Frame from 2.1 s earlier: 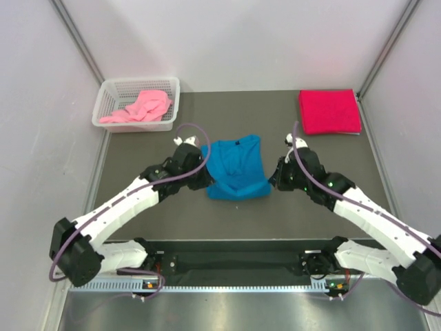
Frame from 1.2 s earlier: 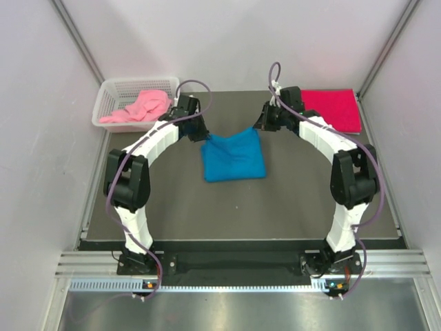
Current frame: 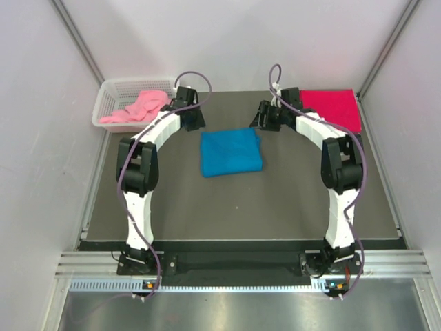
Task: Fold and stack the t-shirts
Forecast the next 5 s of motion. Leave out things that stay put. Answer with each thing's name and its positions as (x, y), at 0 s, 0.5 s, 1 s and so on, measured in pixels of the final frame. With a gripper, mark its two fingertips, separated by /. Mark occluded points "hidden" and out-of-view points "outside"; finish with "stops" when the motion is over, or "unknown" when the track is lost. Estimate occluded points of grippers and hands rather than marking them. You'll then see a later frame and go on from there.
robot's left gripper: (199, 128)/(205, 126) (209, 150)/(214, 148) (209, 156)/(213, 154) (208, 152)/(214, 150) (211, 158)/(216, 155) (207, 169)/(211, 167) (210, 157)/(214, 155) (202, 154)/(209, 151) (194, 153)/(200, 149) (199, 154)/(205, 151) (204, 166)/(206, 164)
robot's right gripper: (251, 126)/(260, 128) (254, 148)/(263, 149) (260, 168)/(260, 168) (260, 163)/(265, 164) (237, 145)/(237, 145) (237, 160)/(237, 160) (253, 137)/(260, 138) (251, 142)/(262, 143) (250, 140)/(252, 140) (247, 139)/(253, 140) (247, 142)/(255, 143)

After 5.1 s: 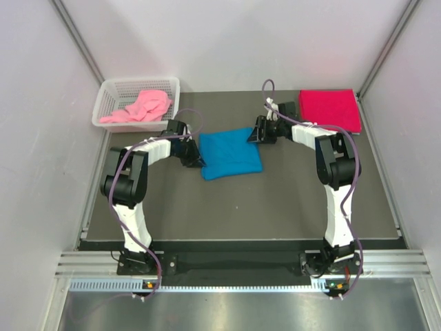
blue t-shirt: (230, 153) (230, 154) (231, 156) (241, 152) (255, 145) (278, 132) (300, 119) (317, 111) (324, 113) (327, 112) (330, 109)
robot's left gripper: (205, 166)/(206, 165) (205, 166)/(206, 166) (202, 170)/(206, 168) (196, 147)/(201, 146) (191, 152)/(196, 151) (190, 155)/(195, 154) stops
robot's right gripper: (247, 142)/(254, 143) (247, 145)/(250, 145) (249, 147)/(249, 147) (258, 141)/(258, 141) (271, 131)/(271, 131) (297, 110)/(297, 110) (310, 91)/(310, 91) (338, 89)/(338, 89) (347, 103)/(347, 103) (348, 103)/(348, 103) (352, 97)/(352, 97)

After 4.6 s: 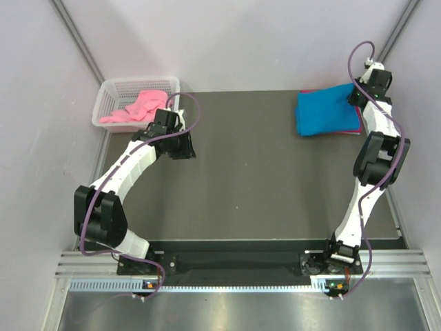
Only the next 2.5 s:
robot's left gripper: (190, 157)/(195, 156) (191, 159)/(196, 158) (192, 159)/(197, 158) (195, 158)/(201, 157) (195, 157)/(201, 157) (197, 149)/(202, 148)
robot's right gripper: (349, 99)/(349, 99) (351, 100)/(352, 100) (348, 100)/(364, 106) (343, 112)/(346, 113) (310, 131)/(310, 131) (310, 126)/(313, 127)

